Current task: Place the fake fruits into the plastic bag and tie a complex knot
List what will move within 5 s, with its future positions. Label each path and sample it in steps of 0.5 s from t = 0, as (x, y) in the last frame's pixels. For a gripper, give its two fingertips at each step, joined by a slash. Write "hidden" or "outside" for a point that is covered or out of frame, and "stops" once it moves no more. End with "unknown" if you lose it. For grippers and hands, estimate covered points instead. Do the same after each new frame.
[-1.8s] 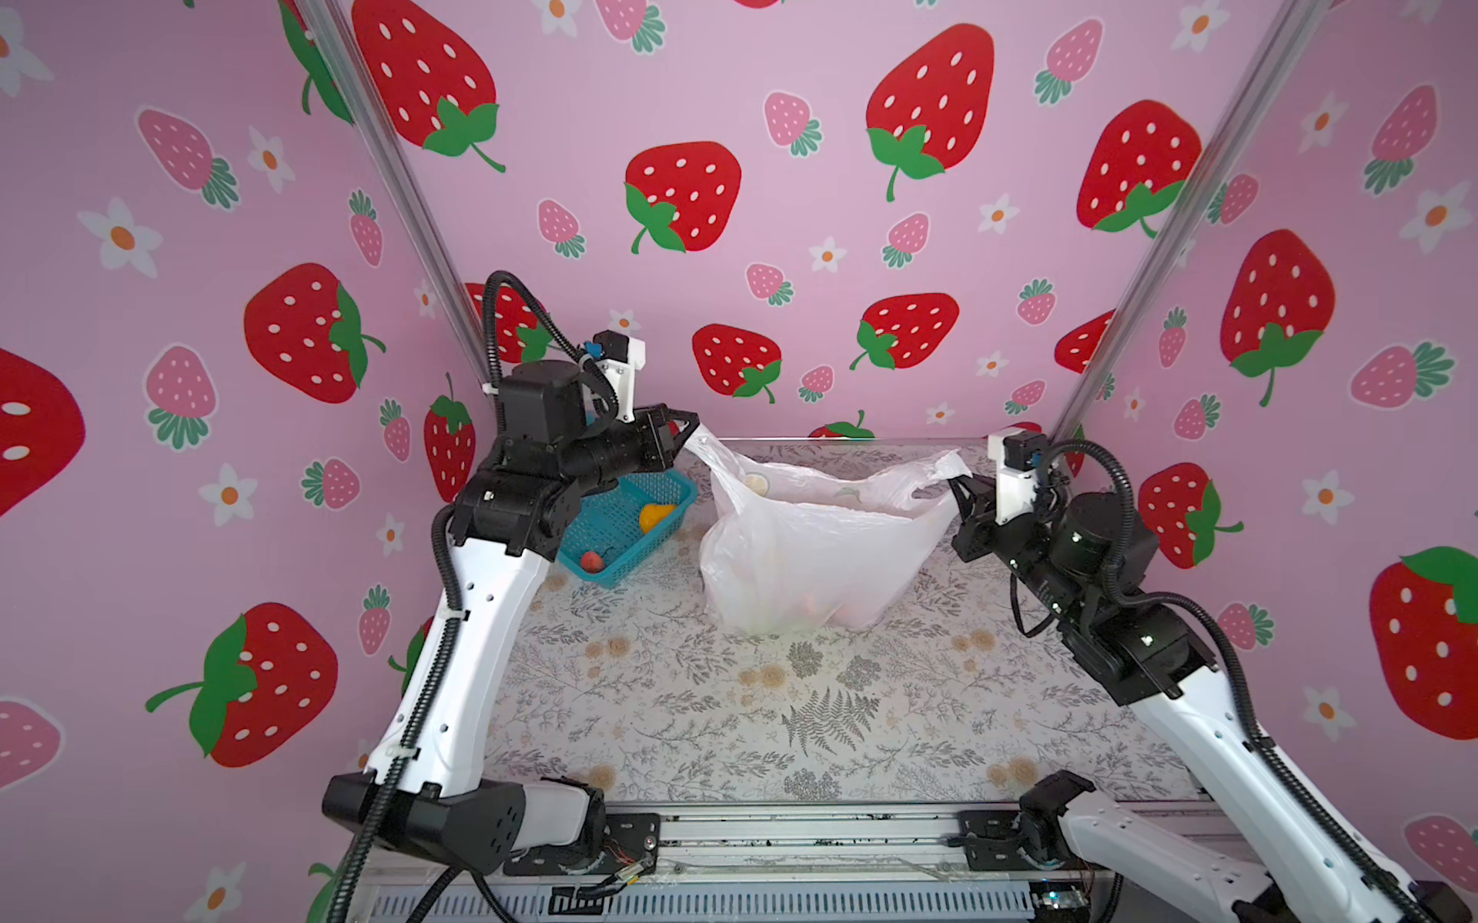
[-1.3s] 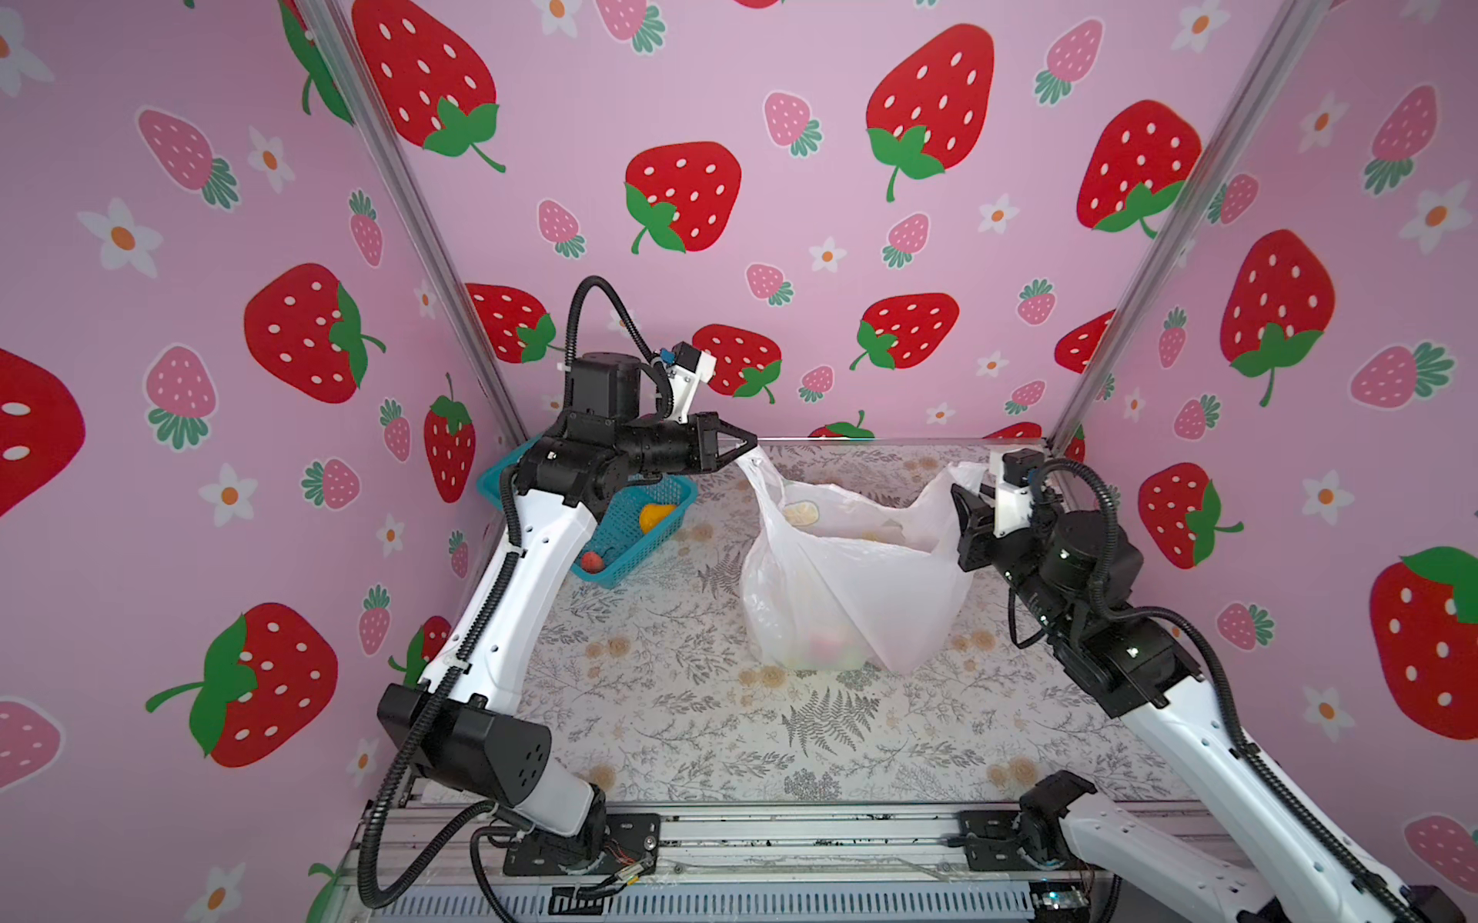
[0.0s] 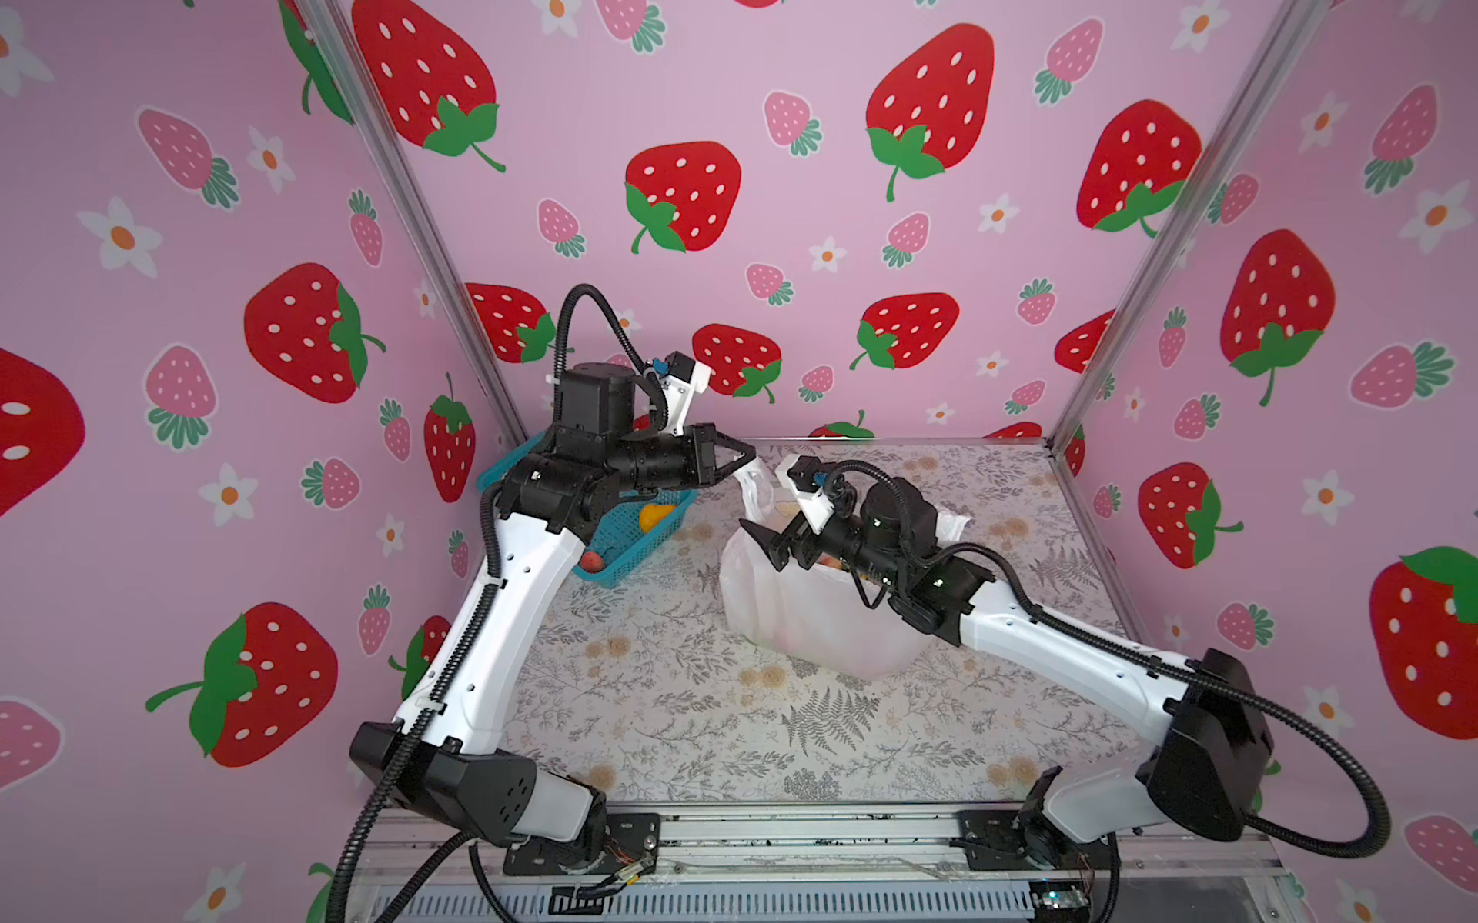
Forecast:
robot's left gripper: (755, 454)/(756, 453) (751, 459)/(752, 459) (727, 464)/(741, 465) (703, 479)/(731, 511) (753, 507)/(770, 554) (785, 520)/(796, 562) (804, 537)/(804, 538) (790, 523)/(790, 524) stops
robot's right gripper: (740, 518)/(783, 470) (747, 509)/(768, 481) (761, 537)/(761, 537) (786, 548)/(786, 548) (786, 569)/(786, 569) (786, 572)/(786, 572) (789, 566)/(789, 562) (764, 581)/(793, 537) (748, 548)/(784, 520) (773, 547)/(798, 535) (755, 514)/(801, 498)

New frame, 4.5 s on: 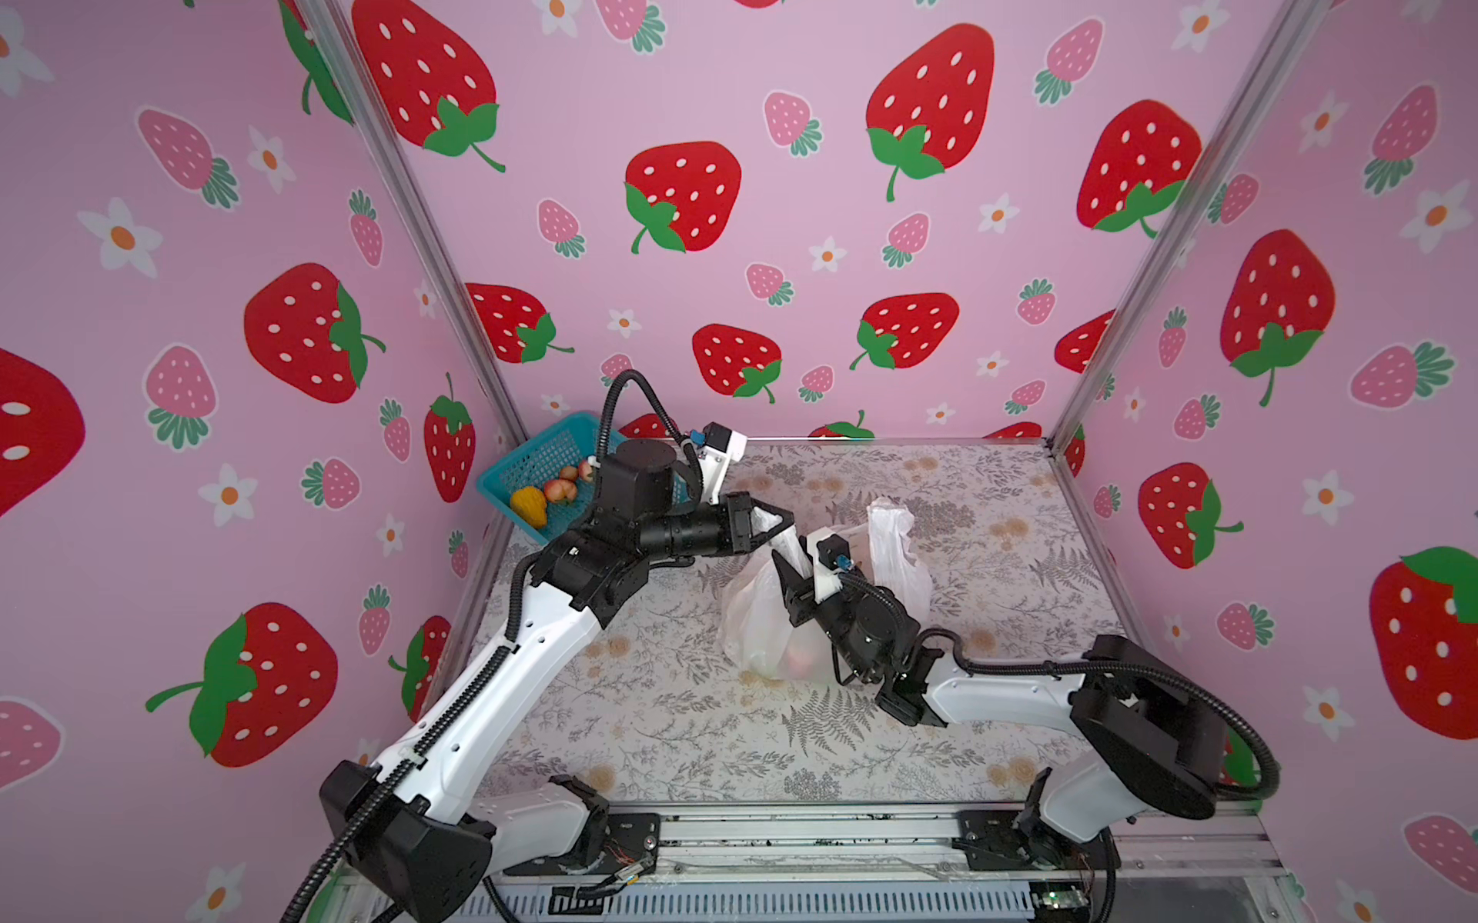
robot's left gripper: (792, 519)/(792, 518) (793, 514)/(793, 514) (793, 512)/(793, 512) (793, 511)/(793, 511) (790, 509)/(790, 508) (787, 504)/(787, 504) (786, 501)/(787, 501) (776, 498)/(777, 498) (767, 484)/(767, 483) stops
robot's right gripper: (773, 547)/(797, 537) (756, 518)/(803, 500) (762, 527)/(791, 520) (744, 511)/(789, 496) (748, 534)/(778, 523) (745, 539)/(796, 513) (744, 530)/(791, 501) (753, 545)/(787, 529) (745, 511)/(801, 473) (811, 486)/(867, 431) (858, 582)/(901, 536)

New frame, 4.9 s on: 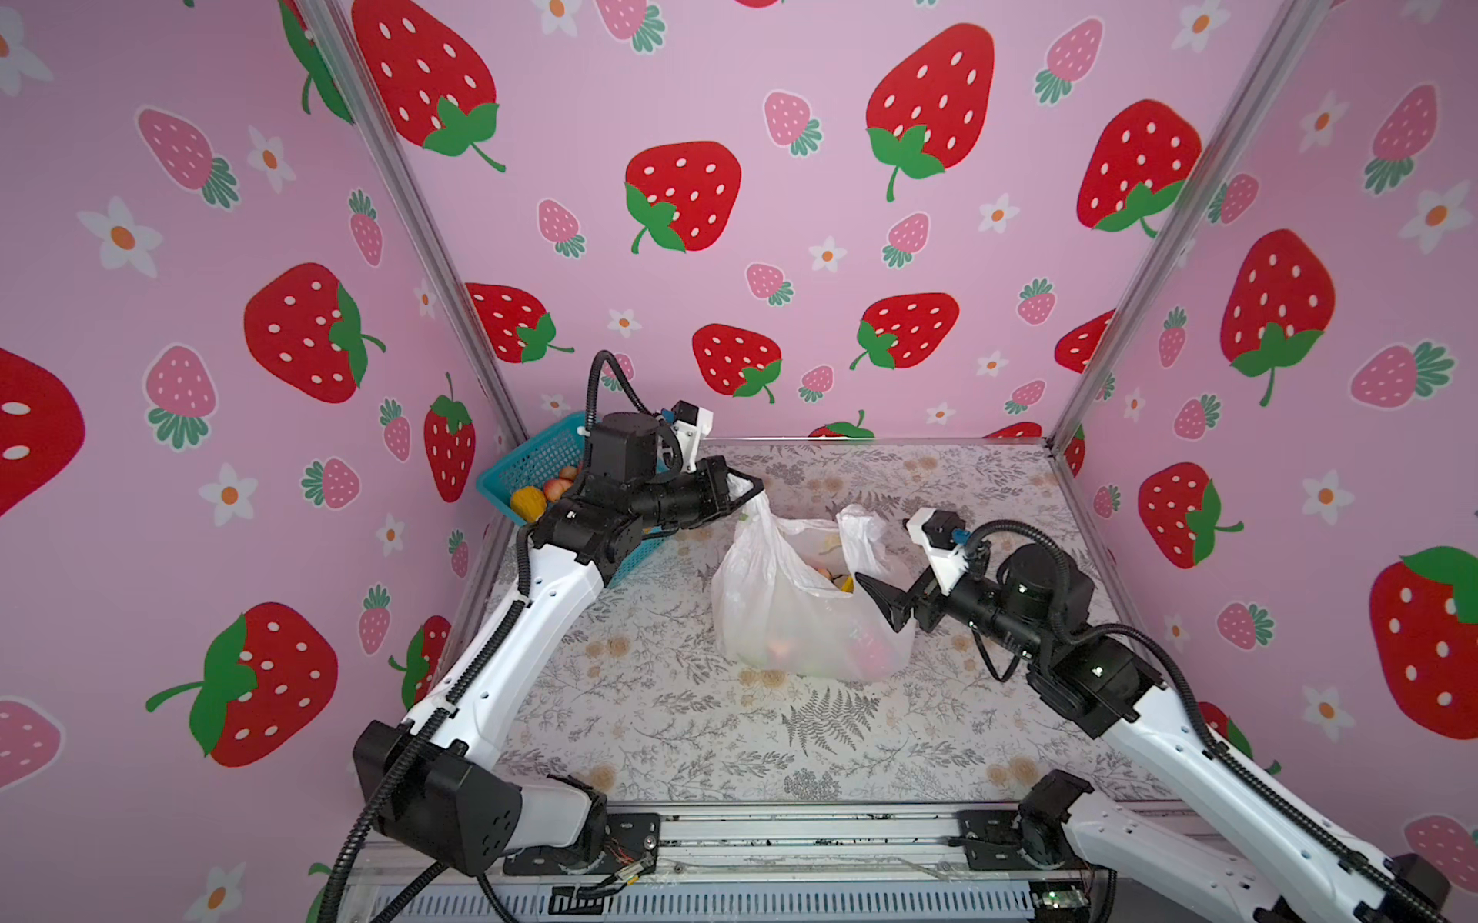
robot's left gripper: (762, 486)/(762, 485) (725, 475)/(755, 473) (835, 458)/(865, 506) (888, 506)/(897, 526) (890, 501)/(890, 502) (890, 499)/(890, 499) (889, 496)/(890, 496) (882, 500)/(883, 500) (868, 499)/(869, 499) stops
robot's right gripper: (855, 574)/(900, 527) (869, 553)/(876, 545) (877, 552)/(879, 549) (881, 552)/(883, 550) (886, 553)/(931, 517) (858, 523)/(877, 508) (852, 540)/(888, 518) (863, 485)/(889, 486) (867, 510)/(911, 500) (847, 515)/(858, 494) (845, 544)/(853, 528)

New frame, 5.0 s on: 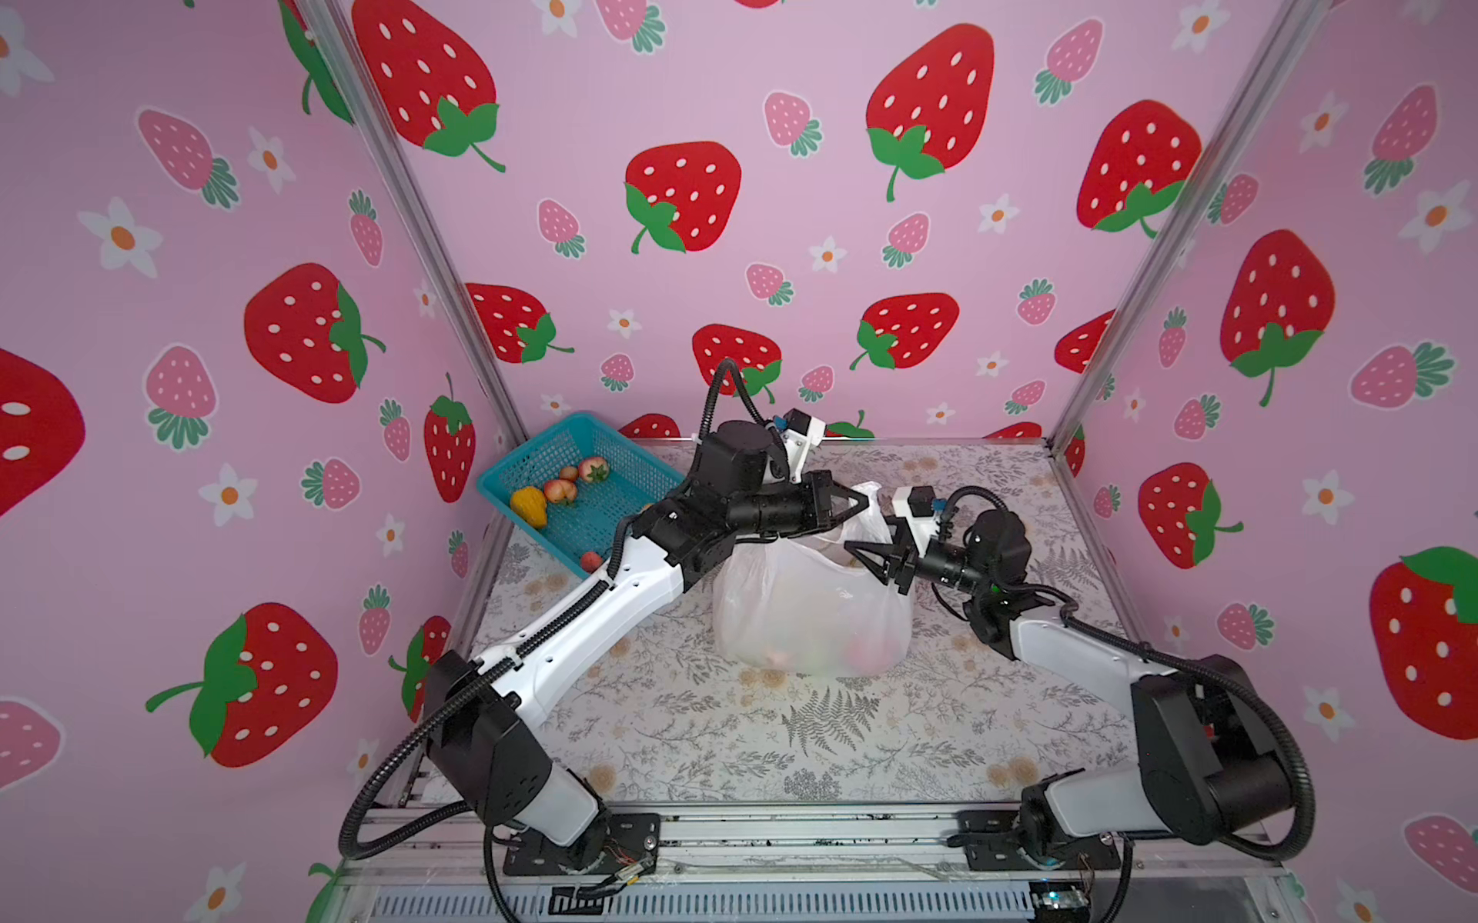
robot's left gripper: (867, 502)/(868, 502) (869, 500)/(869, 499) (867, 503)/(868, 502) (857, 506)/(857, 505) (859, 497)/(859, 497) (859, 497)/(859, 497) (860, 495)/(860, 495) (863, 499)/(863, 499) (841, 489)/(858, 493) (701, 490)/(736, 524) (722, 497)/(753, 532)
robot's right gripper: (846, 543)/(855, 524) (830, 527)/(847, 500) (847, 492)/(866, 491) (849, 514)/(881, 507) (852, 534)/(884, 494) (850, 544)/(860, 499) (858, 534)/(879, 484) (837, 527)/(836, 507) (838, 529)/(838, 529) (843, 519)/(843, 519) (844, 518)/(844, 518)

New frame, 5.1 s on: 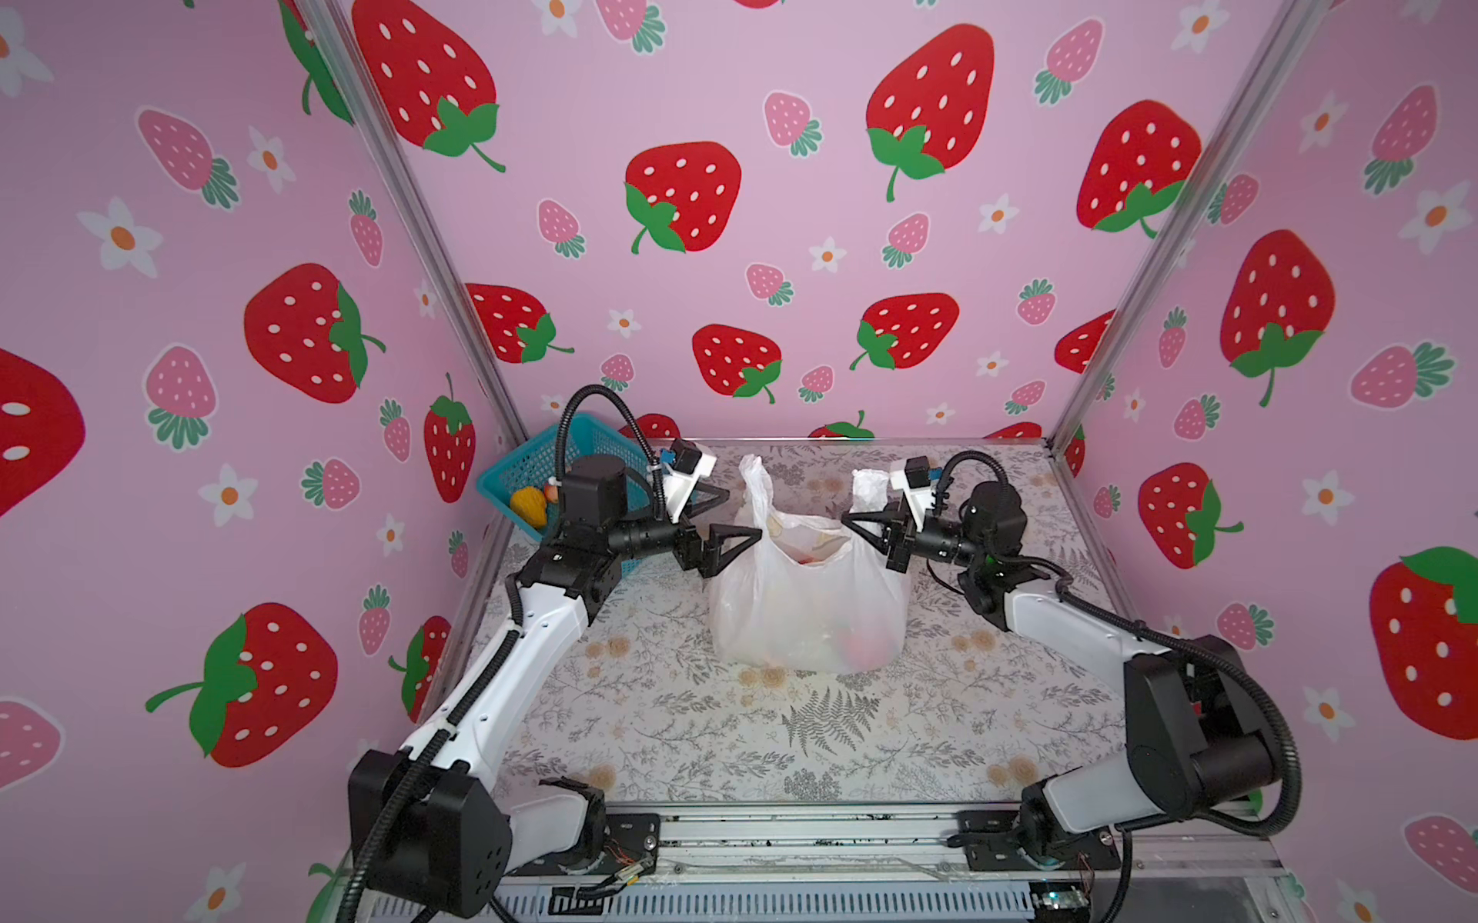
robot's left gripper: (731, 496)/(760, 534) (763, 498)/(776, 524) (788, 519)/(789, 520) (808, 556)/(808, 557) (822, 574)/(822, 575) (813, 559)/(813, 574) (803, 547)/(809, 579) (819, 544)/(826, 575) (819, 560)/(820, 563) (818, 562)/(818, 562) (819, 551)/(819, 551)
robot's right gripper: (844, 518)/(844, 518) (844, 517)/(844, 517) (849, 519)/(849, 519) (851, 526)/(851, 526) (847, 537)/(847, 536) (849, 533)/(849, 532) (849, 533)/(850, 531) (849, 530)/(850, 529) (852, 533)/(853, 530) (856, 538)/(857, 535) (854, 548)/(856, 537)

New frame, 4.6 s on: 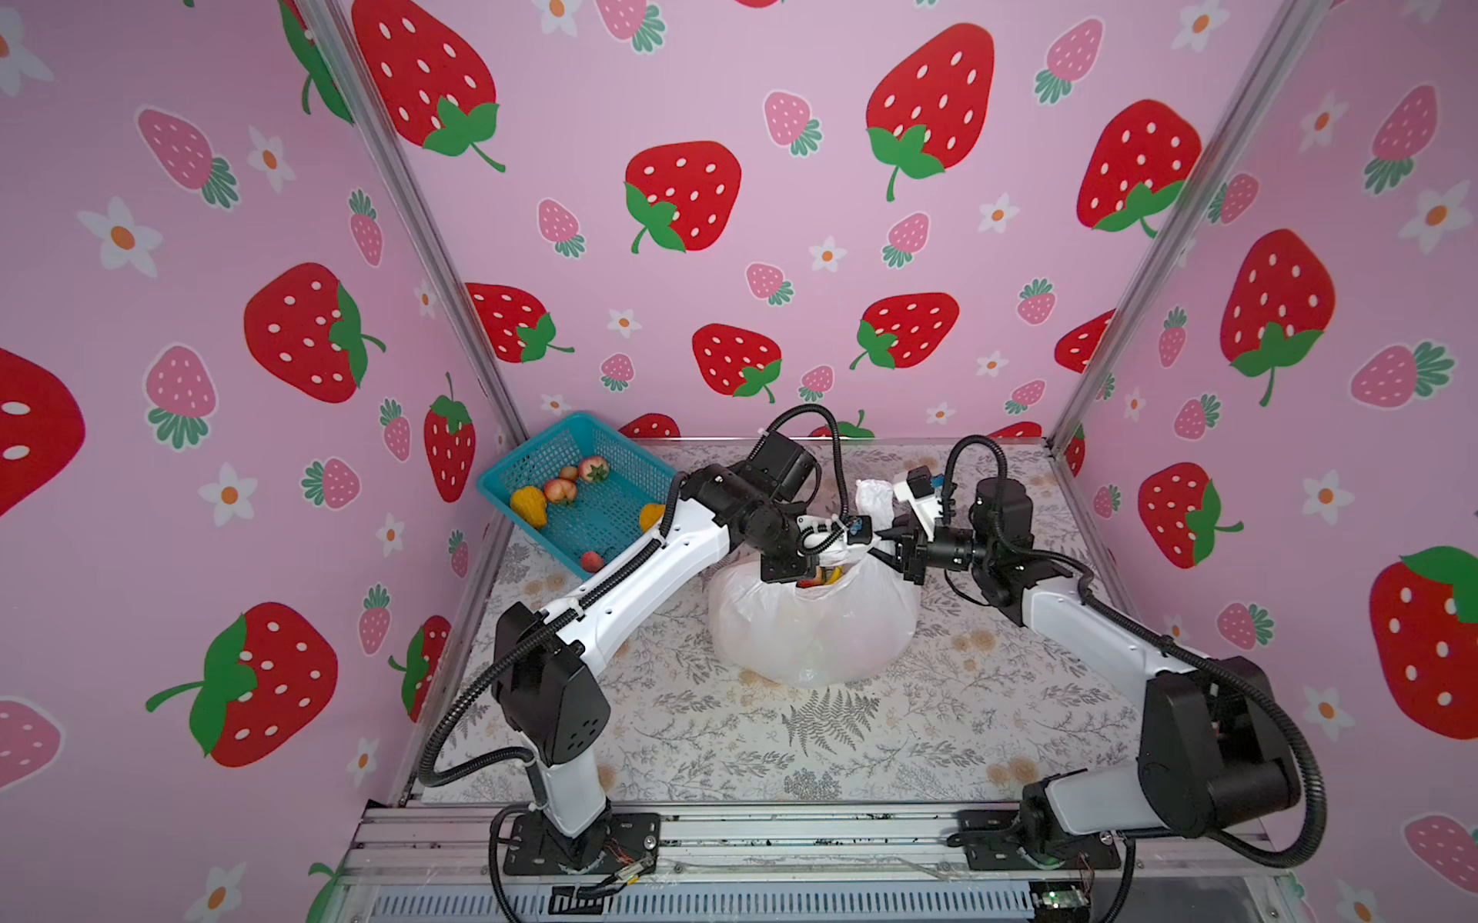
robot's left gripper: (816, 563)/(816, 564) (821, 551)/(821, 552) (836, 548)/(836, 549) (847, 558)/(847, 559) (850, 555)/(850, 557) (835, 491)/(849, 536) (882, 498)/(889, 508) (863, 495)/(863, 495) (851, 498)/(851, 499) (846, 545)/(847, 545) (844, 557)/(845, 558)

